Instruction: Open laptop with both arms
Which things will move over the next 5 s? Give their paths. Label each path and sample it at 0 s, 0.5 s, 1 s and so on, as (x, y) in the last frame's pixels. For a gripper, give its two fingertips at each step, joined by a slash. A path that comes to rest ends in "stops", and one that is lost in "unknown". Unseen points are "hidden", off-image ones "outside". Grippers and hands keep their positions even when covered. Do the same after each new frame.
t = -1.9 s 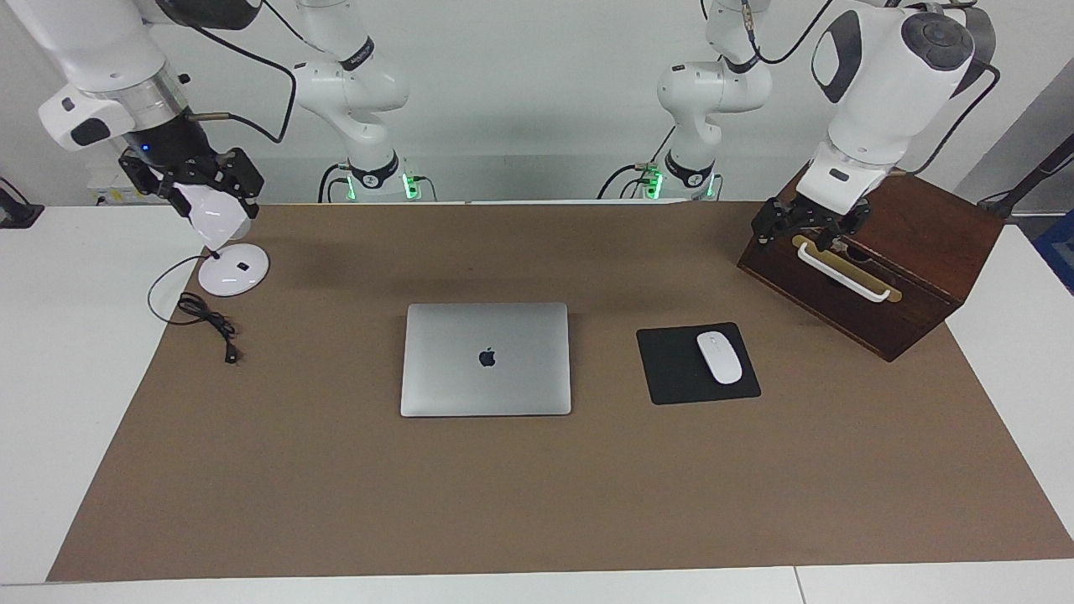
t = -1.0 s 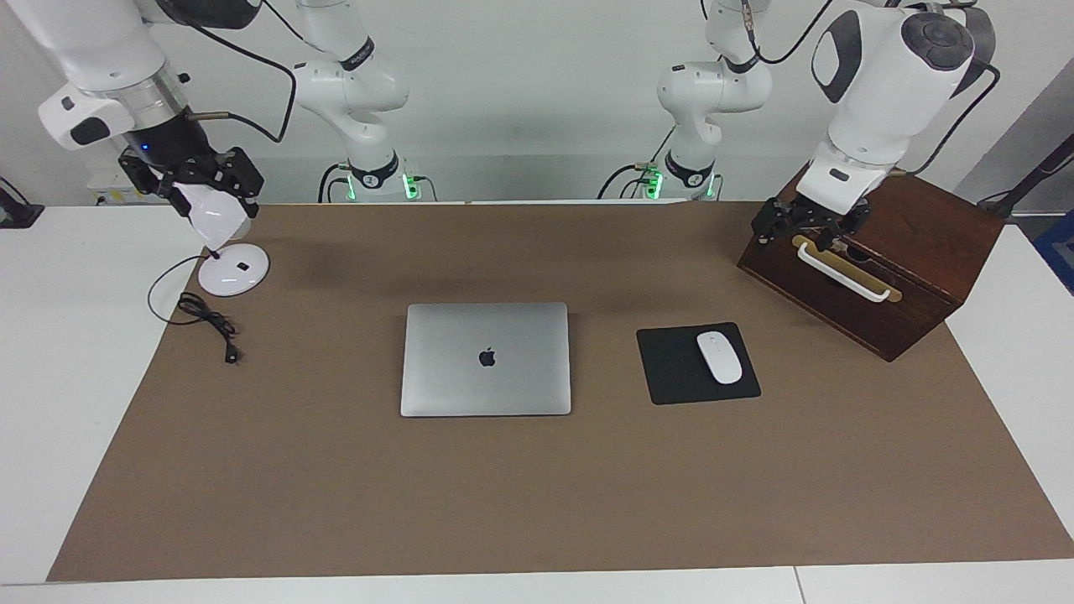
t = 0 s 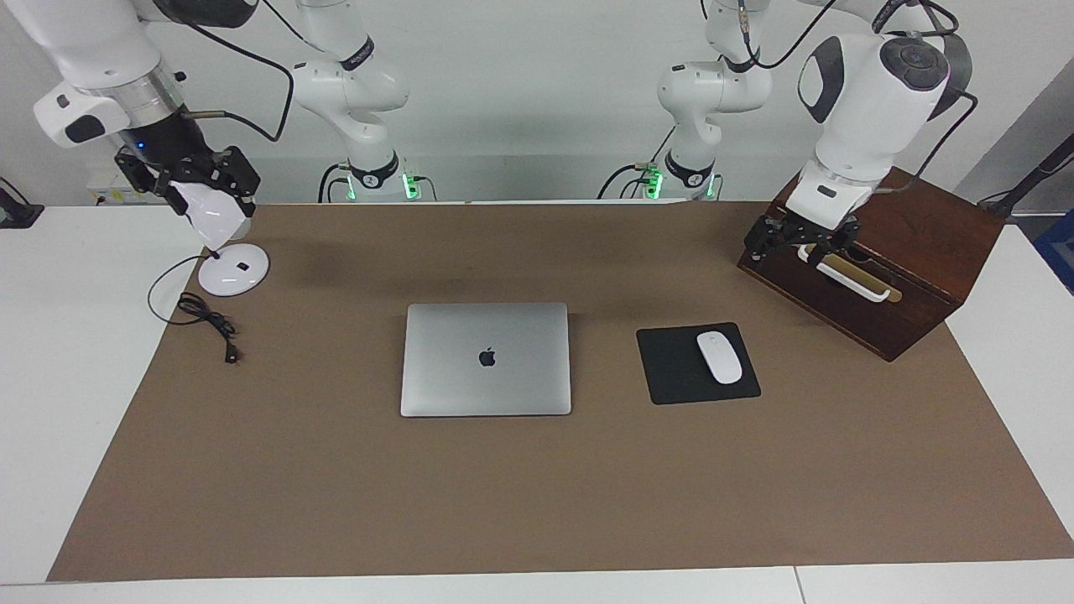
robot's left gripper: (758, 267)/(810, 264) (746, 273)/(794, 267) (736, 276)/(776, 260) (716, 282)/(741, 256) (693, 275)/(695, 268) (660, 290)/(660, 289) (629, 305)/(629, 305) (597, 318)/(597, 318) (576, 321)/(575, 321) (569, 323)/(569, 322) (561, 323)/(561, 323)
robot's right gripper: (184, 210)/(247, 212) (183, 212)/(246, 214) (220, 244)/(281, 249) (271, 266)/(318, 271) (321, 277)/(327, 278) (359, 271)/(360, 271) (378, 269)/(392, 274) (405, 279)/(446, 291) (435, 302)/(473, 314) (469, 312)/(499, 325) (480, 310)/(495, 329)

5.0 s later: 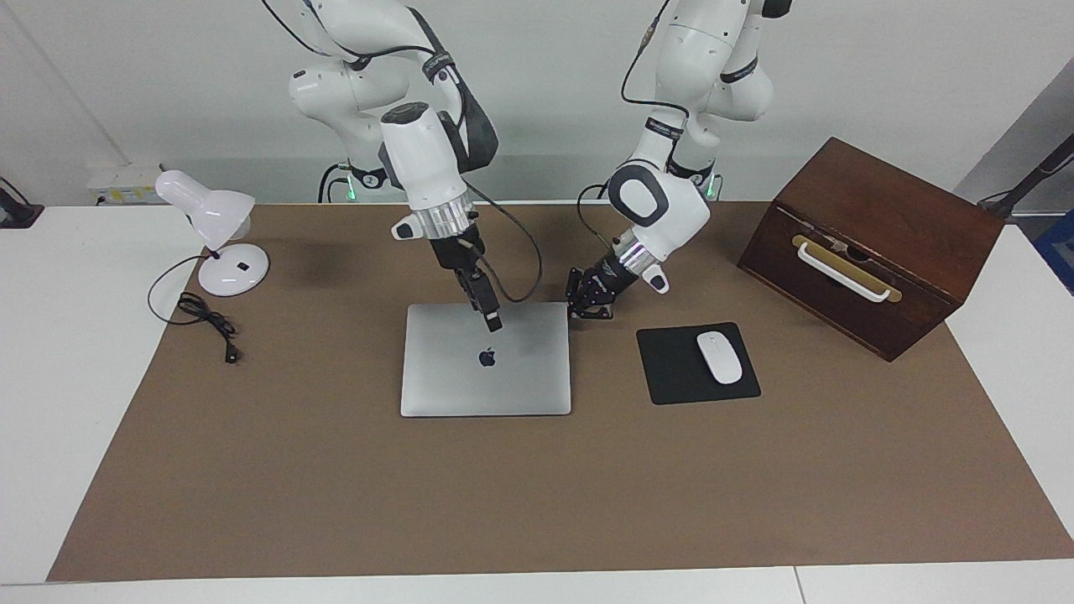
robot's right gripper: (480, 310)/(496, 329) (478, 300)/(491, 319) (481, 293)/(492, 313) (485, 290)/(495, 311) (490, 287)/(500, 309) (488, 295)/(497, 317) (484, 303)/(493, 324) (478, 309)/(488, 330) (480, 312)/(491, 333) (480, 321)/(490, 342) (473, 324)/(485, 346)

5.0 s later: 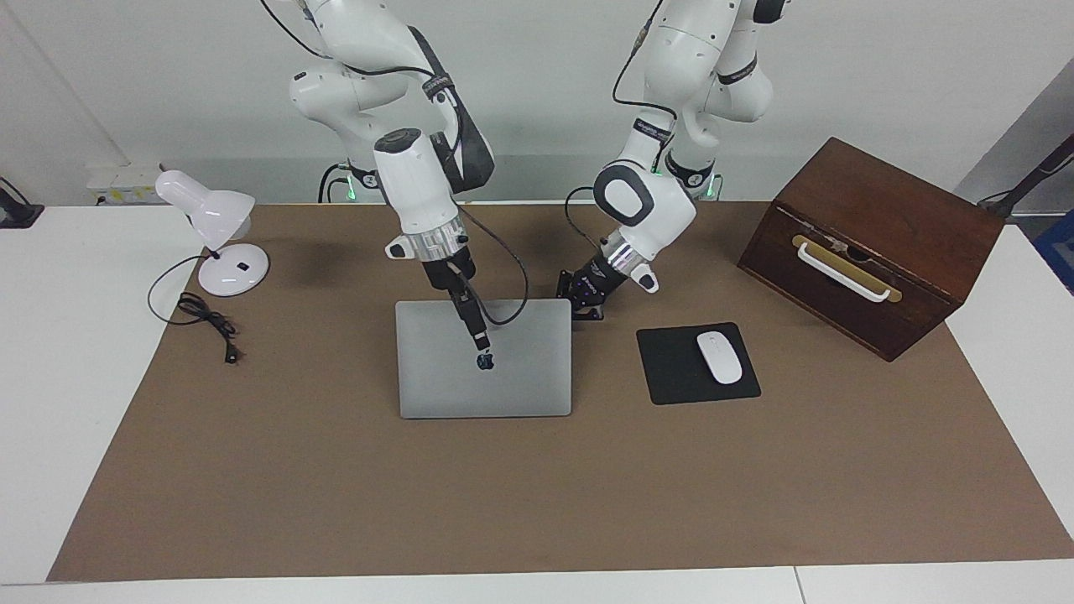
robot's right gripper: (472, 325)/(484, 347) (460, 327)/(473, 351) (445, 329)/(459, 354) (429, 334)/(443, 358) (427, 339)/(443, 362) (417, 348)/(432, 371) (411, 357)/(426, 381) (414, 363)/(427, 387) (419, 371)/(433, 396) (421, 373)/(434, 399) (441, 344)/(450, 371)

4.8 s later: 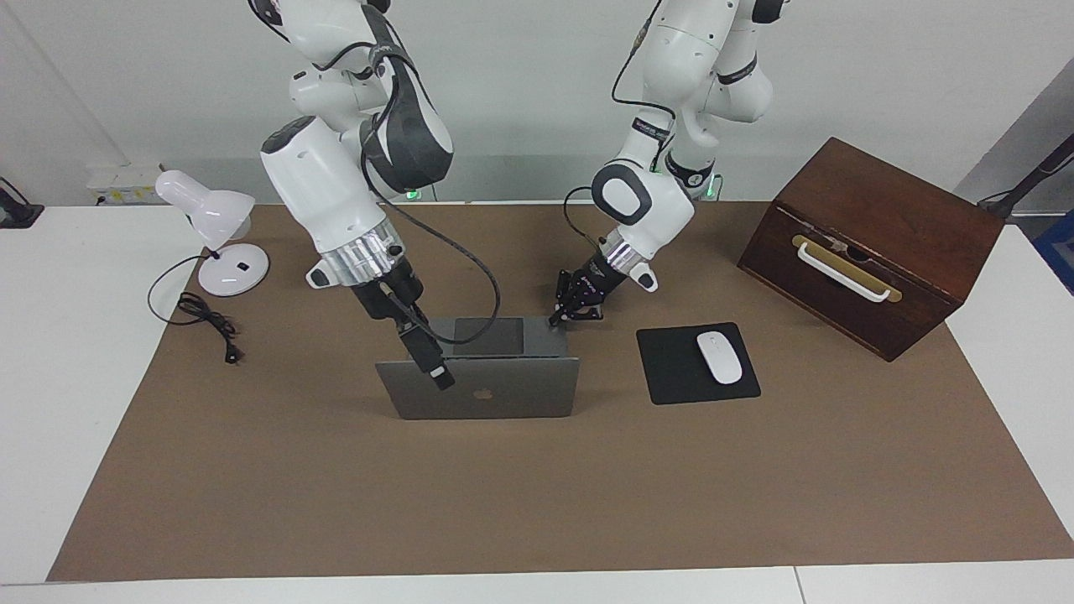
robot's left gripper: (553, 326)/(552, 325) (553, 326)/(553, 326) (556, 334)/(556, 333) (590, 350)/(590, 349) (623, 363)/(622, 362) (651, 371)/(651, 371) (708, 385)/(708, 385) (749, 376)/(749, 376) (777, 329)/(777, 329) (775, 262)/(775, 262) (775, 255)/(794, 247)
robot's right gripper: (437, 357)/(447, 384) (442, 306)/(447, 332) (412, 261)/(417, 282) (337, 258)/(368, 267) (226, 248)/(288, 250) (195, 243)/(261, 245) (169, 248)/(234, 252) (173, 247)/(237, 252) (184, 236)/(247, 241) (188, 229)/(251, 234) (191, 226)/(253, 231)

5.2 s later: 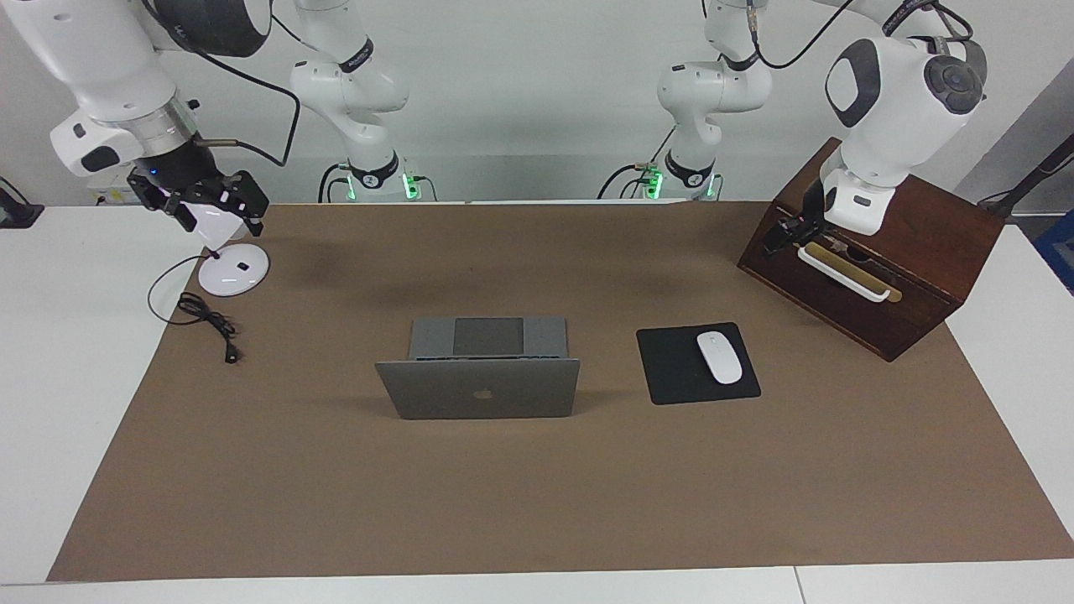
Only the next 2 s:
robot's left gripper: (768, 255)/(800, 243) (776, 232)/(820, 221) (786, 222)/(833, 211) (795, 240)/(841, 228) (784, 240)/(832, 230)

